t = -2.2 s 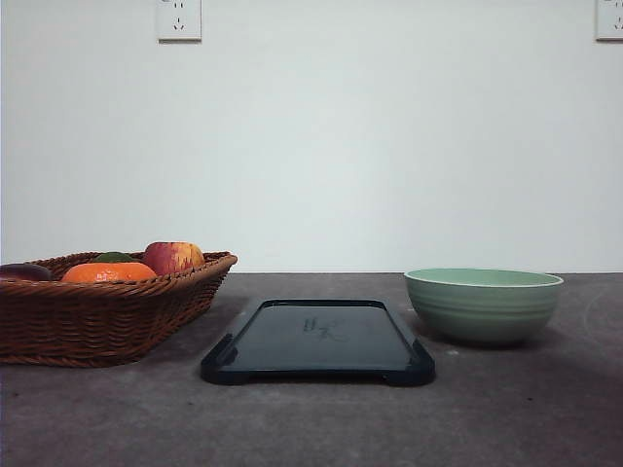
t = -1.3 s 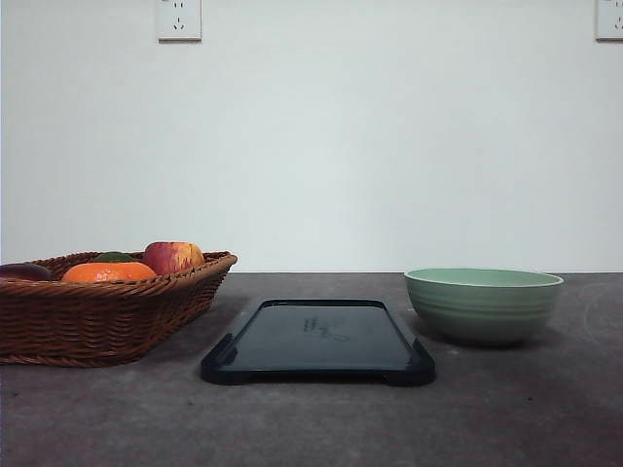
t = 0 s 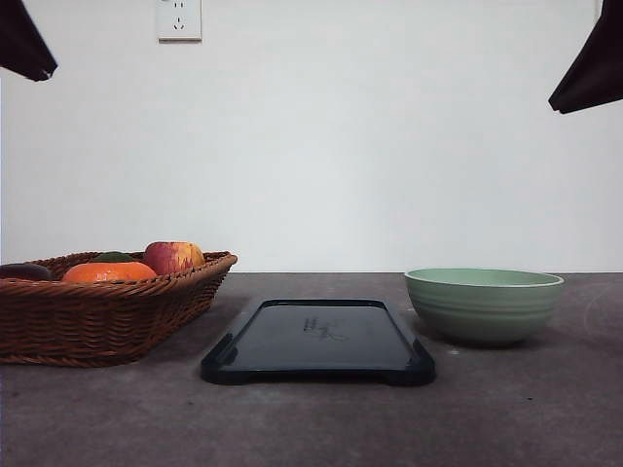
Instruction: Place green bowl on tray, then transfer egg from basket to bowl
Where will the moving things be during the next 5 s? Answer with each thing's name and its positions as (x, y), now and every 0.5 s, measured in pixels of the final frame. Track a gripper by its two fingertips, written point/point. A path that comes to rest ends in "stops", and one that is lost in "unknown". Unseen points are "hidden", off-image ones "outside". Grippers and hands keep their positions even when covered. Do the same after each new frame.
green bowl: (484, 306) (484, 306) (484, 306) (484, 306) (484, 306) (480, 281) (452, 227) (354, 184) (319, 267) (317, 296) (315, 297)
robot's right gripper: (538, 100)/(559, 111) (548, 106)/(581, 122) (533, 140)/(569, 152) (520, 213)/(555, 222) (532, 292)/(558, 298) (548, 292)/(548, 292) (498, 218)/(498, 218) (391, 182)/(391, 182) (363, 269)/(363, 269) (350, 279)/(375, 284) (337, 161)/(354, 165)

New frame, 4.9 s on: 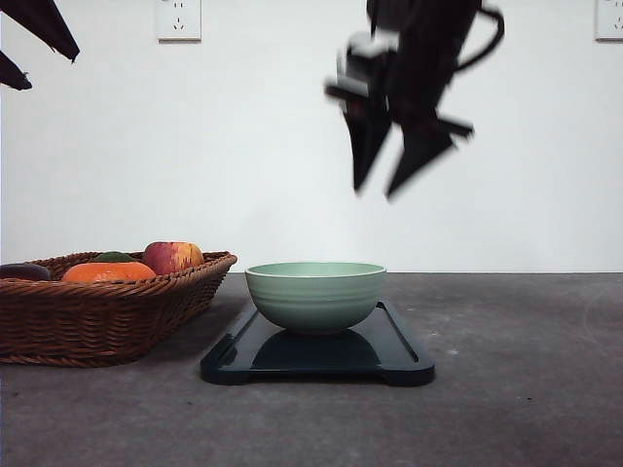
robot's left gripper: (35, 82)/(69, 61) (34, 84)/(68, 62) (37, 93)/(71, 71) (74, 152)/(117, 136) (103, 184)/(149, 175) (98, 245)/(144, 242) (97, 290)/(143, 289) (98, 301)/(142, 300) (102, 303)/(126, 303) stops
robot's right gripper: (352, 193)/(369, 197) (339, 167)/(356, 171) (473, 199)/(492, 202) (519, 195)/(539, 197) stops

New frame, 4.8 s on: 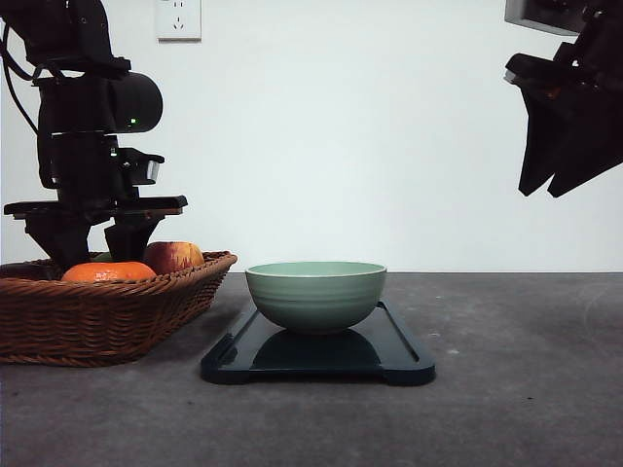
brown egg: hidden hidden (136, 180) (195, 171) (255, 163) (288, 203) (306, 266) (314, 284) (316, 292) hidden hidden
robot's left gripper: (104, 303)/(125, 303) (107, 268)/(128, 267) (135, 169)/(155, 166) (212, 138)/(231, 133) (250, 158)/(270, 154) (286, 202)/(306, 198) (310, 265)/(330, 263) (313, 298)/(333, 297) (318, 296)/(338, 295) (317, 306)/(338, 305) (311, 307)/(346, 305)

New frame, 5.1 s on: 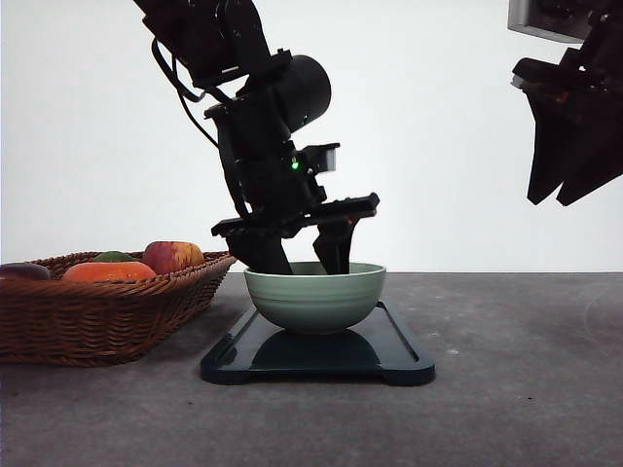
robot's left gripper: (312, 304)/(347, 302) (296, 176)/(331, 166) (194, 147)/(231, 133) (77, 147)/(118, 132) (99, 137)/(99, 137) (85, 135)/(85, 135) outside outside stops
robot's right gripper: (528, 204)/(548, 206) (528, 204)/(548, 206) (528, 204)/(548, 206) (529, 208)/(549, 210) (542, 211)/(543, 211) (542, 211)/(543, 211) (542, 211)/(543, 211) (542, 211)/(543, 211) (542, 208)/(544, 208) outside outside

